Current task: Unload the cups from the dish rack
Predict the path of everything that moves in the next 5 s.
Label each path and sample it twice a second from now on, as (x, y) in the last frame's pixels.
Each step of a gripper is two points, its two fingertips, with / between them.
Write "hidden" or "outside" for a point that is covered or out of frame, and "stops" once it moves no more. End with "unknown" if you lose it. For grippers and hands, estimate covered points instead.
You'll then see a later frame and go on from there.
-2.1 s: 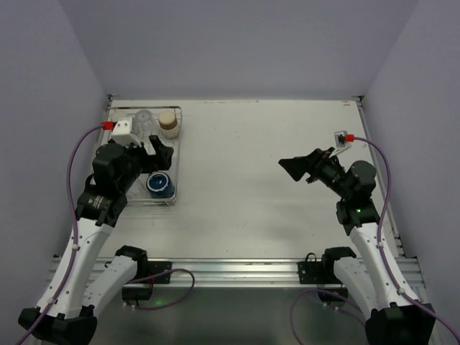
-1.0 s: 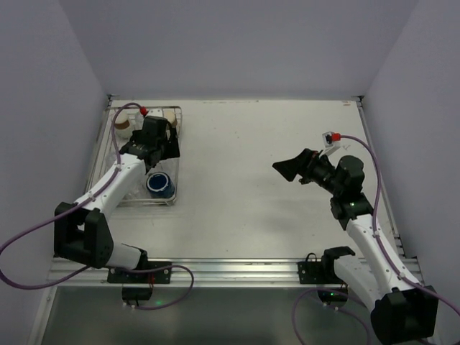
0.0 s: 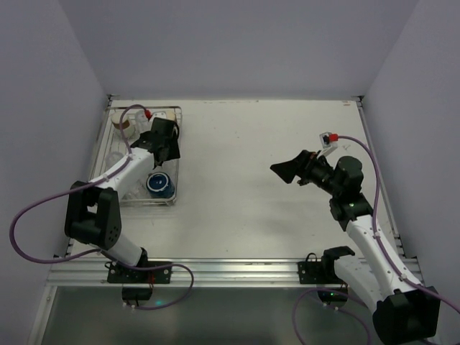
clear plastic cup: (164, 159) (172, 144) (202, 145) (222, 153) (231, 149) (247, 145) (261, 150) stops
robot's left gripper: (155, 156)/(172, 153) (145, 133)/(164, 128) (192, 143)/(202, 141) (215, 151)/(221, 152) (205, 143)/(219, 144) (158, 149)/(184, 151) (155, 160)/(182, 161) (151, 161)/(177, 161) (137, 162)/(164, 157) (125, 166)/(149, 157) (130, 160)/(151, 153)
robot's right gripper: (272, 166)/(284, 165) (254, 169)/(265, 168) (237, 160)/(242, 160) (229, 157)/(231, 157) (229, 160)/(229, 160) (240, 132)/(241, 132) (253, 148)/(254, 148) (252, 149)/(254, 148) (243, 151)/(255, 146) (239, 140)/(261, 132) (235, 139)/(255, 132)

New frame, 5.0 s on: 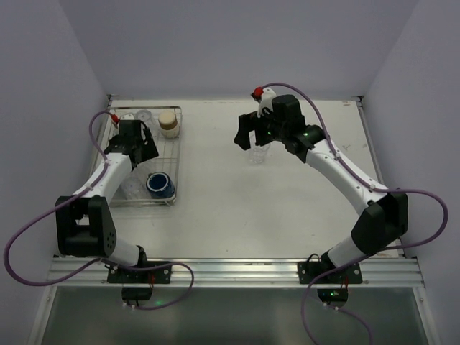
clear plastic cup: (144, 162) (144, 162) (143, 157) (155, 144) (195, 145) (210, 149) (227, 143) (262, 126) (264, 133) (261, 140) (260, 141)
robot's left gripper: (130, 160)/(151, 153) (133, 160)/(150, 154) (128, 152)/(145, 146) (143, 137)/(158, 131) (180, 138)/(187, 137) (195, 145)/(202, 145) (175, 144)/(193, 146) (163, 159)/(185, 163) (161, 160)/(184, 164) (160, 161)/(183, 164) (153, 161)/(177, 162)
robot's right gripper: (235, 139)/(255, 131) (233, 136)/(252, 128) (226, 138)/(242, 132) (219, 142)/(225, 141) (213, 152)/(218, 150) (208, 152)/(208, 152) (221, 143)/(222, 143) (254, 130)/(255, 130) (255, 136)/(256, 135) (252, 142)/(254, 142) (245, 141)/(258, 137)

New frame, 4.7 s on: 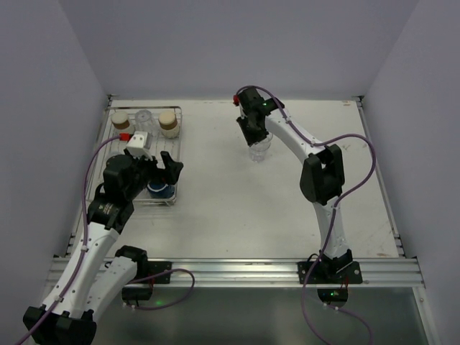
clear plastic cup: hidden hidden hidden hidden hidden (135, 168) (164, 150) (192, 155) (210, 155) (234, 136) (262, 123)
robot's left gripper: (159, 161)/(182, 164) (142, 165)/(167, 162) (123, 182)/(146, 170) (121, 192)/(140, 180) (125, 189)/(140, 179) (121, 175)/(137, 164) (150, 146)/(164, 141) (186, 145)/(193, 146) (199, 147)/(205, 149) (166, 138)/(187, 140) (152, 163)/(176, 163)
robot's right gripper: (251, 144)/(255, 142) (242, 139)/(260, 133) (242, 143)/(259, 138) (238, 145)/(255, 140) (236, 146)/(252, 141) (225, 148)/(238, 145) (213, 155)/(220, 152) (212, 156)/(215, 153) (210, 154)/(210, 154) (221, 140)/(222, 140) (261, 128)/(262, 128)

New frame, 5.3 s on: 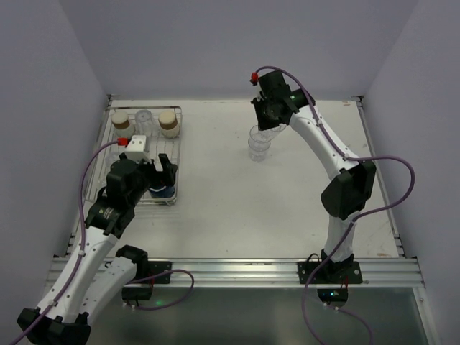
clear plastic cup: (271, 126) (265, 130) (262, 133) stops
clear plastic cup: (145, 124) (145, 124) (145, 124) (145, 124) hidden (145, 124) (145, 123) (143, 112) (157, 113) (196, 134) (207, 141)
robot's left gripper: (152, 165)/(176, 166) (151, 165)/(175, 166) (151, 165)/(175, 166) (150, 148)/(173, 143) (134, 120)/(156, 111) (132, 118)/(153, 111) (138, 121)/(154, 116) (132, 109)/(149, 103) (141, 110)/(155, 103) (185, 130)/(190, 129) (200, 137)/(203, 137)
robot's right gripper: (261, 127)/(262, 127) (254, 130)/(255, 130) (246, 134)/(259, 130) (242, 128)/(260, 123) (236, 156)/(250, 151) (235, 154)/(247, 150) (234, 155)/(246, 150) (228, 152)/(241, 147) (219, 146)/(228, 142) (210, 147)/(215, 145) (204, 149)/(206, 147)

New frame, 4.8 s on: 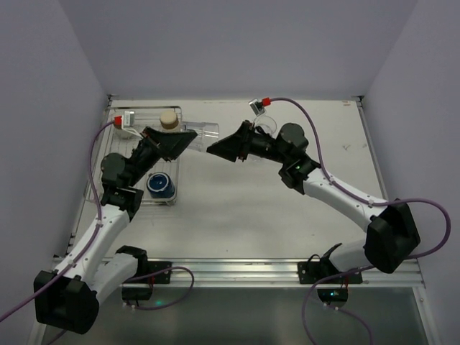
clear plastic cup: (202, 137) (213, 146) (221, 154) (222, 157) (221, 161) stops
clear plastic cup: hidden hidden hidden hidden hidden hidden (118, 164) (118, 164) (118, 164) (119, 151) (138, 141)
robot's left gripper: (192, 132)/(195, 132) (201, 139)/(204, 138) (170, 139)/(190, 138) (138, 152)/(165, 149) (135, 156)/(162, 152) (135, 155)/(162, 150) (106, 157)/(129, 145) (103, 163)/(124, 151) (107, 162)/(123, 153) (106, 152)/(121, 143) (117, 138)/(131, 129)
robot's right gripper: (207, 149)/(211, 146) (205, 149)/(205, 148) (218, 162)/(219, 161) (215, 164)/(216, 163) (215, 168)/(216, 167) (205, 162)/(216, 154) (197, 157)/(210, 148) (195, 164)/(207, 154) (195, 162)/(207, 152) (195, 162)/(207, 153) (185, 161)/(198, 152)

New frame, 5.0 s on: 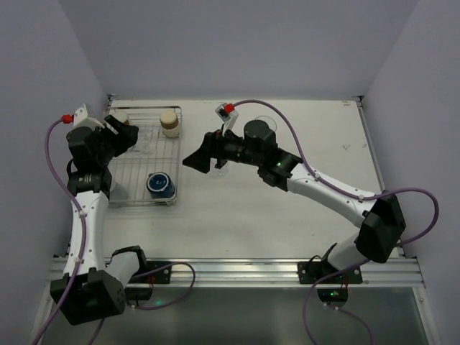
clear plastic cup: (140, 141) (177, 149) (185, 154) (194, 154) (214, 151) (220, 153) stops
robot's left gripper: (122, 136)/(136, 128) (165, 141)/(171, 139) (178, 145)/(181, 147) (154, 126)/(171, 126) (148, 156)/(170, 155) (147, 156)/(170, 156) (147, 157)/(169, 155) (149, 144)/(170, 136) (151, 111)/(172, 105) (161, 114)/(181, 112) (159, 119)/(178, 118)
robot's right gripper: (183, 161)/(197, 152) (185, 162)/(196, 153) (185, 160)/(187, 156) (190, 161)/(191, 161) (204, 146)/(205, 145) (210, 156)/(211, 155) (209, 158)/(215, 154) (207, 149)/(225, 139) (222, 169)/(238, 159) stops

